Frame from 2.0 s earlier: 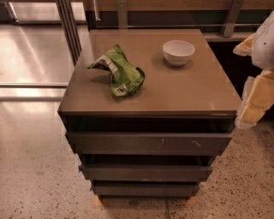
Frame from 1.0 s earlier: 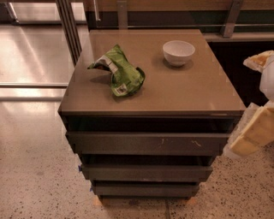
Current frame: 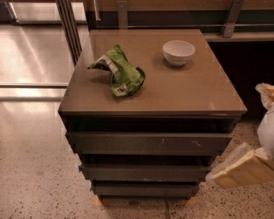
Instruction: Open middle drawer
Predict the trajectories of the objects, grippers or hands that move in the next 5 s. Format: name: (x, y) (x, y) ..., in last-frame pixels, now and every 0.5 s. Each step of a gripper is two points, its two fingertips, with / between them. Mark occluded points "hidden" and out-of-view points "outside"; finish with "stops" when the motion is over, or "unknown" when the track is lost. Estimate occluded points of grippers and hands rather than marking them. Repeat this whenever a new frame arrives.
robot gripper: (257, 87)/(209, 180) (258, 110)/(204, 191) (254, 143)/(197, 202) (243, 167)/(194, 204) (230, 172)/(201, 193) (219, 177)/(211, 185) (215, 178)/(212, 182) (213, 174)/(210, 178) (207, 165)/(204, 168) (201, 164)/(198, 166) (197, 169)/(194, 171)

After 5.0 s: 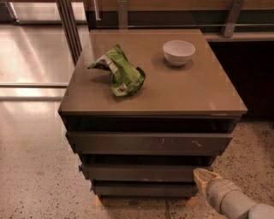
robot gripper: (197, 169)/(194, 171) (199, 166)/(196, 167) (200, 165)/(196, 167) (199, 167)/(195, 168) (198, 169)/(194, 170) (196, 170)/(192, 172) (192, 170)/(188, 171) (189, 162)/(185, 163) (185, 155)/(182, 156) (186, 158)/(182, 159) (186, 158)/(182, 160)

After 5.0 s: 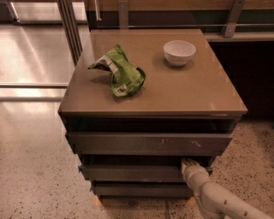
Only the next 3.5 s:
dark gray drawer: (146, 169) (146, 171) (146, 175) (146, 180) (145, 184) (145, 187) (145, 192) (145, 192)
robot gripper: (186, 158)/(182, 160) (188, 161)/(184, 163) (191, 170)/(187, 171) (193, 182)/(190, 184) (194, 189)/(191, 191) (195, 194)/(192, 196) (197, 201)/(194, 203) (197, 199)/(194, 201)

